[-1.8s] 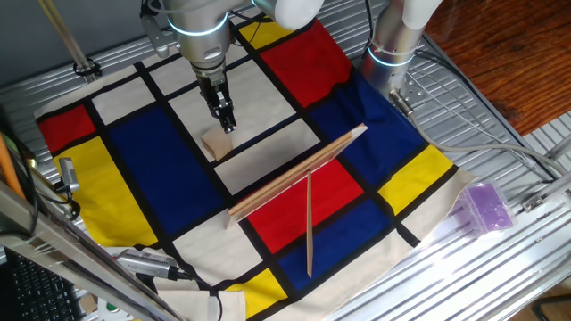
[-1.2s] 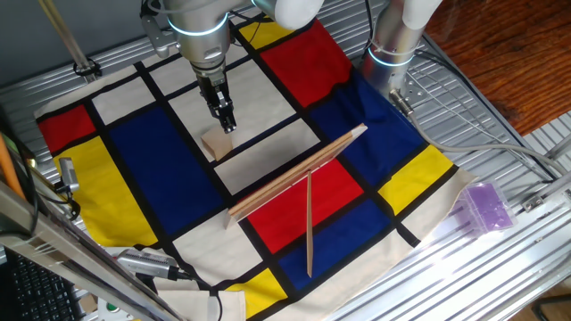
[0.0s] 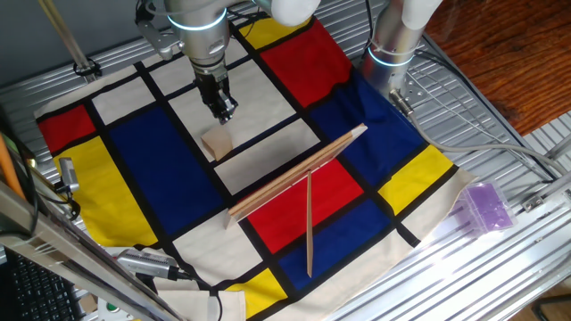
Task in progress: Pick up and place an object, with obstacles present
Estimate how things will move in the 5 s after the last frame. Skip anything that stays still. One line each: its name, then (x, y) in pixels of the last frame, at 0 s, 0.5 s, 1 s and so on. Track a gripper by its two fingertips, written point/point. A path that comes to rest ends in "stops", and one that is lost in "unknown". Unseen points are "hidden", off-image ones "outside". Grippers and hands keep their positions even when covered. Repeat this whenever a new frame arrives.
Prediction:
gripper: (224, 122)/(218, 116) (219, 128)/(219, 128) (220, 139)/(215, 134) (223, 142)/(204, 127) (227, 149)/(202, 128) (226, 151)/(203, 132) (225, 149)/(206, 133) (224, 149)/(205, 133) (220, 146)/(206, 134) (217, 139)/(203, 128) (216, 135)/(202, 123)

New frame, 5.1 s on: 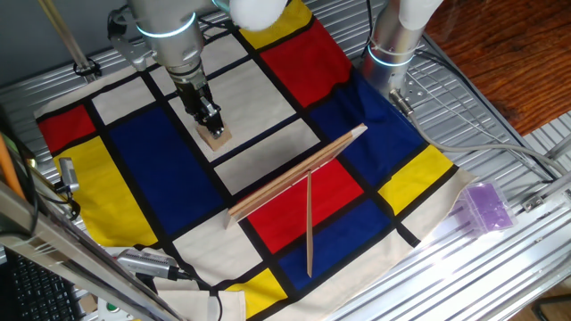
wooden block: (214, 134) (220, 138) (223, 141) (225, 146) (228, 157) (228, 160) (228, 159) (230, 160) (237, 166) (251, 179) (271, 200)
gripper: (217, 136)/(203, 123) (223, 140)/(209, 125) (224, 143)/(210, 127) (226, 152)/(213, 134) (227, 160)/(213, 141) (229, 162)/(214, 143) (230, 160)/(212, 144) (232, 159)/(212, 145) (232, 158)/(210, 146) (260, 180)/(236, 167) (285, 209)/(262, 192)

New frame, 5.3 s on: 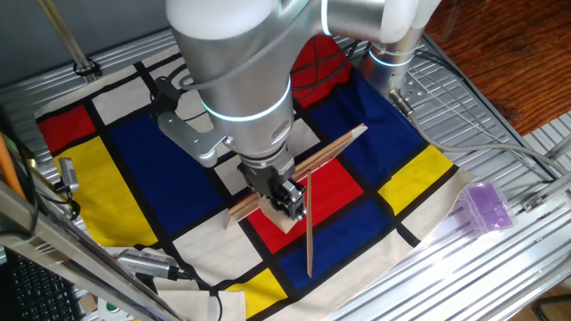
wooden block: (281, 212) (277, 218) (275, 222) (275, 221) (276, 220) (276, 219) (278, 230) (281, 243) (282, 251) (281, 256) (278, 258)
gripper: (290, 215)/(268, 197) (284, 222)/(263, 205) (283, 225)/(262, 208) (283, 224)/(262, 208) (285, 222)/(261, 210) (285, 222)/(261, 210) (295, 241)/(272, 226) (293, 250)/(271, 236) (292, 256)/(271, 242) (290, 261)/(270, 247) (287, 265)/(266, 250)

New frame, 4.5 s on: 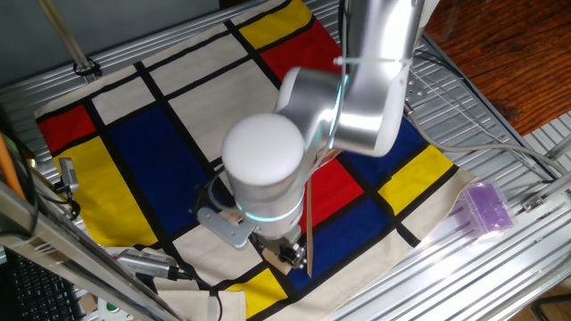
wooden block: (281, 256) (278, 258) (275, 259) (275, 259) (274, 263) stops
gripper: (290, 261)/(270, 247) (287, 265)/(266, 250) (286, 262)/(264, 249) (286, 263)/(264, 249) (285, 269)/(264, 254) (283, 273)/(263, 260) stops

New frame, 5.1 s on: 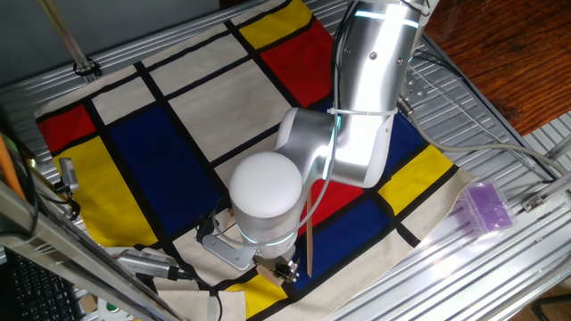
gripper: (284, 274)/(263, 261) (284, 274)/(263, 261) (287, 274)/(258, 256) (285, 263)/(264, 249) (283, 246)/(277, 242) (274, 223)/(274, 223) (264, 211)/(264, 211) (255, 197)/(255, 197) (250, 193)/(250, 193) stops

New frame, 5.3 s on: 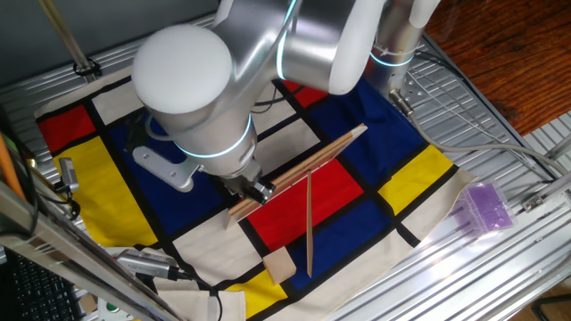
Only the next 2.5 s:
gripper: (250, 193)/(250, 193) (240, 184)/(240, 184) (221, 168)/(221, 168) (220, 161)/(220, 161) (239, 149)/(239, 149) (255, 145)/(255, 145)

